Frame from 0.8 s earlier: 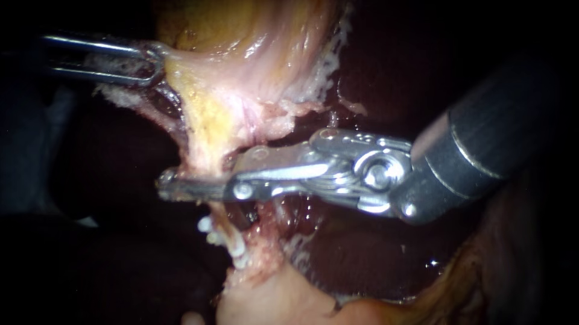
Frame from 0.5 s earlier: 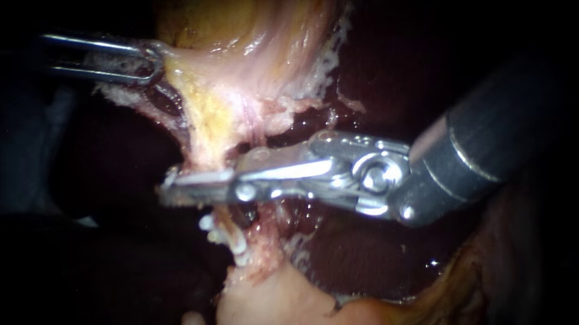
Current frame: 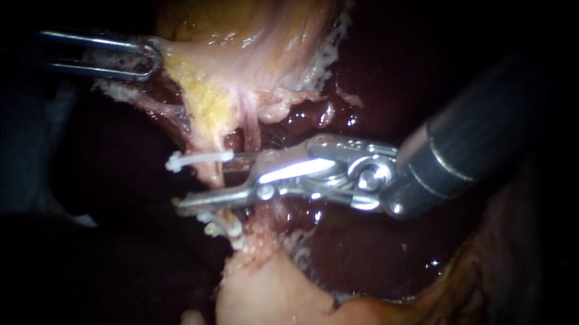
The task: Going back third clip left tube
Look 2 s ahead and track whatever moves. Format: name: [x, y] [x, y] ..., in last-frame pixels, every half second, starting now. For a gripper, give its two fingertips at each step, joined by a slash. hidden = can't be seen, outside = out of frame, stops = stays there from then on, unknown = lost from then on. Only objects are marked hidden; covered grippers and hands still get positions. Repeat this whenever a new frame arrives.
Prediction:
white surgical clip: [199, 160] [198, 158] [197, 158] [204, 158] [233, 162]
gallbladder with tubes: [242, 72] [242, 72] [242, 72] [248, 72] [265, 74]
white surgical clip: [220, 223] [218, 221] [218, 221] [223, 220] [237, 222]
white surgical clip: [224, 236] [223, 234] [223, 234] [226, 234] [239, 235]
left gripper: [160, 51]/[157, 68] [158, 51]/[156, 68] [158, 51]/[156, 69] [168, 54]/[166, 70] [209, 67]/[205, 82]
right gripper: [189, 163]/[177, 209] [256, 159]/[251, 217] [327, 150]/[327, 212] [341, 148]/[341, 210] [342, 150]/[342, 212]

